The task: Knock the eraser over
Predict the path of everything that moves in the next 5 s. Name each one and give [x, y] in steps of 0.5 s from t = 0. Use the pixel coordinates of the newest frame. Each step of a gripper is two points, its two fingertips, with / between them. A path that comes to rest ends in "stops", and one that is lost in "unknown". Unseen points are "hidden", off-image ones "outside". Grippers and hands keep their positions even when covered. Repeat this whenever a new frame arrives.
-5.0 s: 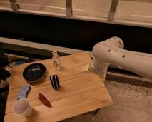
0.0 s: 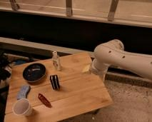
robot's right gripper: [84, 75]/[103, 80] [84, 74]/[103, 80] [84, 75]/[103, 80] [86, 74]/[97, 77] [76, 72]/[77, 72] [74, 72]/[75, 72] [70, 75]/[71, 75] [69, 77]/[70, 77] [67, 78]/[69, 78] [66, 80]/[67, 80] [66, 80]/[67, 80]

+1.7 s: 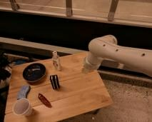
robot's right gripper: [83, 72]/[90, 74] [73, 71]/[74, 71] [73, 74]/[74, 74] [70, 75]/[71, 75] [68, 77]/[69, 77] [67, 80]/[68, 80] [66, 80]/[67, 80] [66, 81]/[67, 81] stops

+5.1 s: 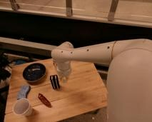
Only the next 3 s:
black eraser with white stripes: [55, 82] [55, 82] [55, 82] [55, 82] [55, 82] [54, 82] [57, 78]
robot's right gripper: [65, 82]/[66, 82] [65, 82]/[66, 82] [65, 82]/[66, 82] [64, 83]/[65, 83] [62, 84]/[63, 84] [60, 82]/[61, 82] [60, 79]/[61, 79]

